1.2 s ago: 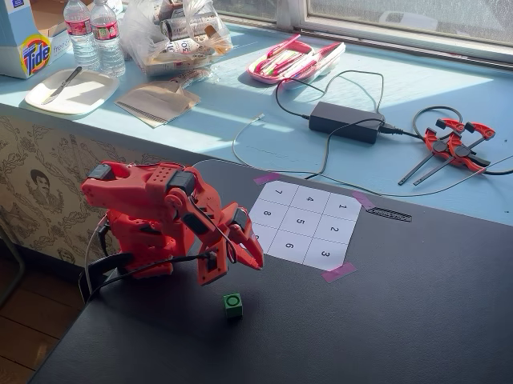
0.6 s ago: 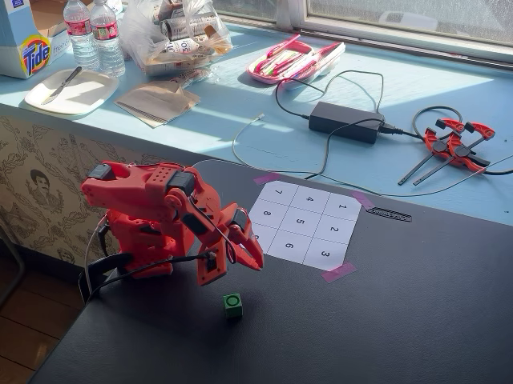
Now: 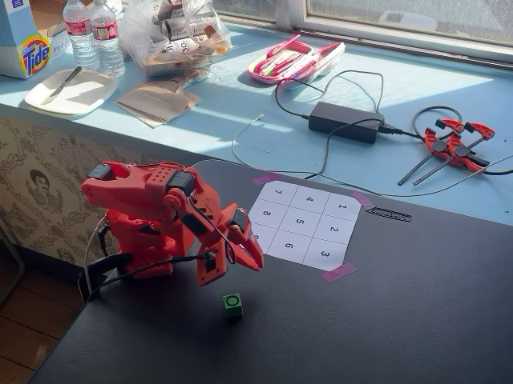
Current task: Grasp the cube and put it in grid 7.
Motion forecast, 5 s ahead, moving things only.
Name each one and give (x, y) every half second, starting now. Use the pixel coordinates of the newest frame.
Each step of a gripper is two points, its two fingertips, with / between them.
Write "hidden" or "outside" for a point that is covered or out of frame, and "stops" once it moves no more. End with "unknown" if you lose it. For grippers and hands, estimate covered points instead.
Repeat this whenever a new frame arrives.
green cube: (232, 306) (232, 306) (232, 306) (232, 306) (231, 306) (231, 307) (239, 284) (267, 216) (280, 179) (275, 186) (274, 188)
red robot gripper: (260, 270)/(262, 266) (257, 268)/(259, 265) (253, 267)/(256, 264) (249, 269)/(253, 265) (239, 285)/(248, 281) (228, 301)/(243, 296) (233, 289)/(247, 282) (265, 224)/(270, 213) (280, 187)/(281, 175) (275, 192)/(276, 180) (282, 179)/(282, 165)

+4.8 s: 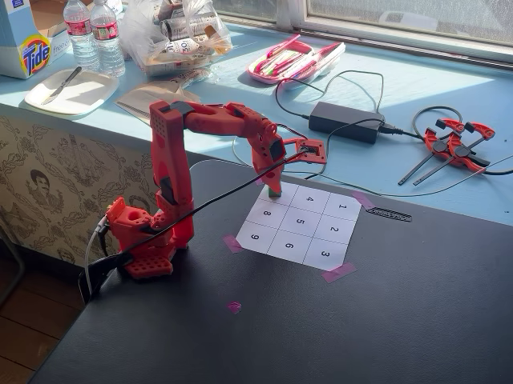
red robot gripper: (276, 193)/(277, 180) (291, 159)/(290, 142) (272, 208)/(275, 200) (260, 254)/(263, 250) (257, 270)/(260, 266) (259, 269)/(262, 265) stops

